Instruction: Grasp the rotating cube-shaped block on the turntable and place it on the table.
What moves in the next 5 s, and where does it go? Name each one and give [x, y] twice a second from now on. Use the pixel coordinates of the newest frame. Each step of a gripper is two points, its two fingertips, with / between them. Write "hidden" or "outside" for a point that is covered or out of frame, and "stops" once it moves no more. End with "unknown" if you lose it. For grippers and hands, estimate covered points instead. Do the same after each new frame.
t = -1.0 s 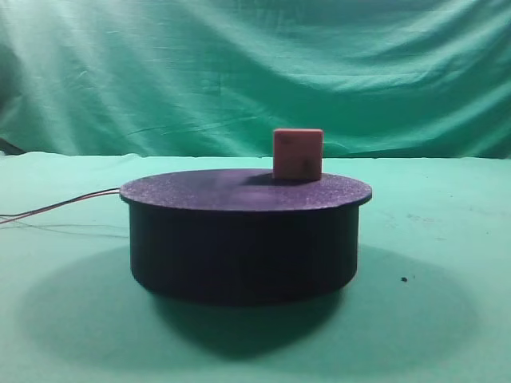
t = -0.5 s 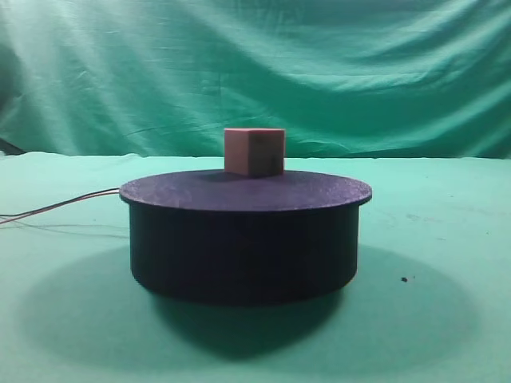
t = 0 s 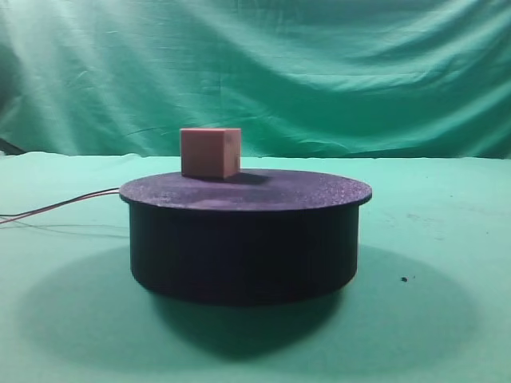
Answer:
red cube block: [210, 152] [179, 156] [197, 161] [215, 166] [254, 166] [306, 164] [402, 123] [474, 150] [481, 234] stops
black robot gripper: outside outside outside outside outside [277, 148]/[382, 168] [366, 116]/[444, 123] [446, 140]/[501, 133] [451, 137]/[504, 136] [455, 34]/[505, 45] outside

